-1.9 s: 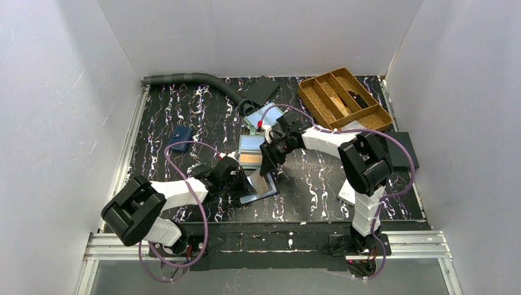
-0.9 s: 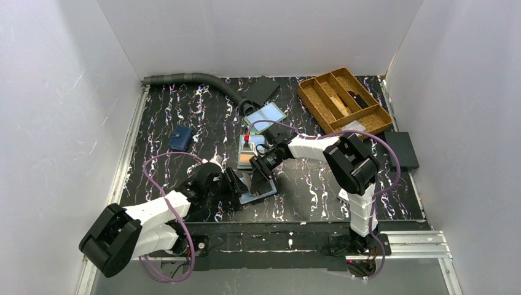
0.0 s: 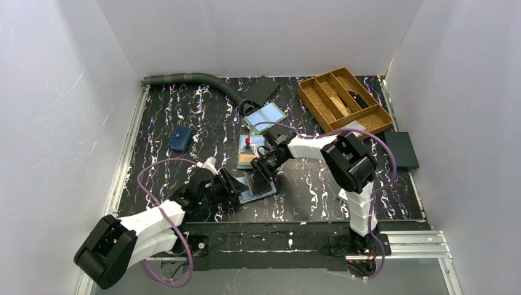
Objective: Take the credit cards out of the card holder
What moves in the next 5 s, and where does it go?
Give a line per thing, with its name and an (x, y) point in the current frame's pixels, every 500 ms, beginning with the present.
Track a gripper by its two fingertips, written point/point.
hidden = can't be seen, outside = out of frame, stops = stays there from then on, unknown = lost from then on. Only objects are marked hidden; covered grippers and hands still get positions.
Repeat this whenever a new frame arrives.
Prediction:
open card holder with light blue and black pockets: (257, 188) (257, 188) (257, 188) (257, 188) (257, 188) (257, 188) (258, 187) (258, 186) (259, 186) (258, 185) (256, 178)
orange credit card: hidden (246, 188) (246, 188) (246, 188) (246, 188) (246, 188) (247, 187) (249, 185) (250, 183) (251, 182) (251, 175)
left gripper: (247, 187)/(242, 193) (246, 187)/(240, 192) (244, 187)/(238, 192) (245, 188)/(239, 193) (247, 187)/(241, 192) (247, 187)/(242, 192) (249, 186)/(243, 191) (250, 185)/(245, 189) (252, 183)/(247, 188) (252, 183)/(248, 187) (252, 177)/(248, 182)
right gripper: (254, 187)/(261, 188) (254, 187)/(261, 188) (254, 187)/(261, 188) (254, 187)/(261, 188) (254, 187)/(261, 188) (254, 187)/(261, 188) (255, 187)/(262, 188) (256, 187)/(263, 188) (256, 187)/(264, 188) (259, 185)/(265, 186) (263, 173)/(267, 176)

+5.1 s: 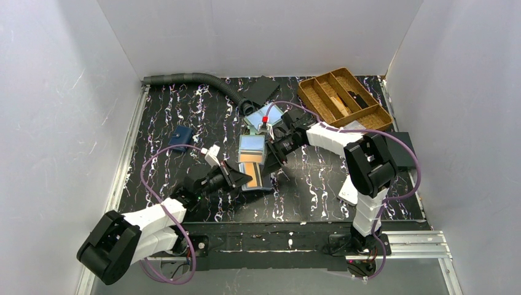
open card holder with light blue and black pockets: (256, 177) (256, 174) (256, 174) (255, 175) (252, 176) (248, 178) (244, 182) (240, 185) stops
orange credit card: (252, 174) (252, 171) (252, 172) (253, 174) (254, 175) (260, 172) (270, 163) (278, 155) (273, 154) (268, 152) (273, 151)
left gripper: (252, 177)/(248, 181) (254, 174)/(251, 178) (253, 175)/(250, 179) (251, 178)/(248, 182) (248, 179)/(245, 183) (245, 177)/(241, 184) (245, 174)/(240, 186) (247, 167)/(243, 185) (263, 147)/(264, 168) (273, 144)/(272, 159) (276, 145)/(270, 154)
right gripper: (263, 172)/(267, 175) (262, 173)/(266, 176) (261, 173)/(265, 176) (261, 174)/(265, 178) (261, 176)/(265, 179) (265, 172)/(269, 176) (275, 162)/(277, 165) (281, 153)/(283, 157) (276, 151)/(278, 156) (272, 149)/(275, 157) (282, 136)/(300, 174)

